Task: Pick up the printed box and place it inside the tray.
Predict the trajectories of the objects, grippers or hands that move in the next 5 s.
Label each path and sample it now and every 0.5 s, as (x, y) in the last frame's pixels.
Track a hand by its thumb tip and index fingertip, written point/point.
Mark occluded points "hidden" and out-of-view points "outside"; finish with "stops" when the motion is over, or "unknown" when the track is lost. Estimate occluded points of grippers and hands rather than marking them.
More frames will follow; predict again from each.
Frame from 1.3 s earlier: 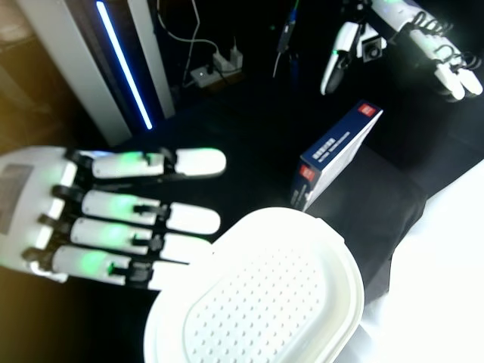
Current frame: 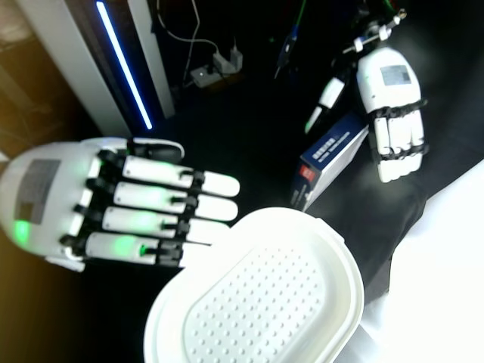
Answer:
blue and white printed box: (334, 157) (332, 155) (337, 145) (354, 108) (332, 106) (306, 117) (289, 114) (278, 107) (273, 105) stops
left robot hand: (182, 153)/(239, 186) (185, 152)/(242, 183) (188, 151)/(244, 180) (194, 146)/(254, 167) (220, 133)/(284, 150) (232, 127)/(294, 144) (232, 108)/(299, 118) (234, 98)/(306, 104) (242, 105)/(300, 109) (244, 111)/(292, 114) (241, 112)/(286, 118)
right robot hand: (307, 132)/(386, 181) (322, 122)/(366, 169) (339, 105)/(358, 150) (356, 65)/(388, 110) (339, 63)/(368, 112) (319, 73)/(342, 123) (306, 78)/(326, 129) (299, 79)/(317, 130) (295, 81)/(312, 132) (292, 77)/(356, 139) (282, 69)/(414, 125)

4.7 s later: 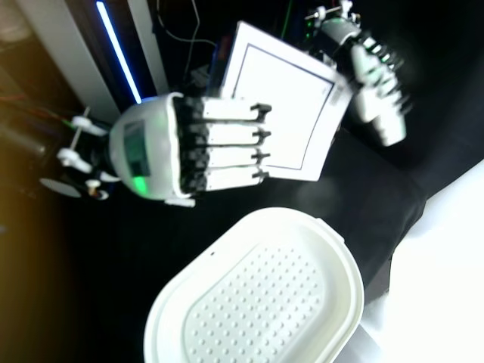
blue and white printed box: (274, 105) (274, 108) (266, 140) (258, 172) (252, 221) (244, 268) (242, 280) (244, 287) (240, 287) (236, 290) (232, 293)
left robot hand: (244, 111)/(290, 116) (239, 112)/(283, 120) (238, 129)/(277, 138) (236, 147)/(272, 156) (237, 181)/(274, 194) (234, 224)/(270, 237) (238, 235)/(287, 249) (246, 218)/(337, 222) (248, 205)/(337, 206) (228, 155)/(316, 144) (203, 95)/(289, 70)
right robot hand: (291, 74)/(386, 144) (275, 65)/(433, 113) (282, 72)/(432, 113) (289, 79)/(432, 113) (292, 79)/(426, 115) (290, 91)/(422, 117) (289, 92)/(416, 118) (287, 93)/(411, 117) (287, 96)/(409, 118) (288, 80)/(418, 94) (288, 61)/(430, 63)

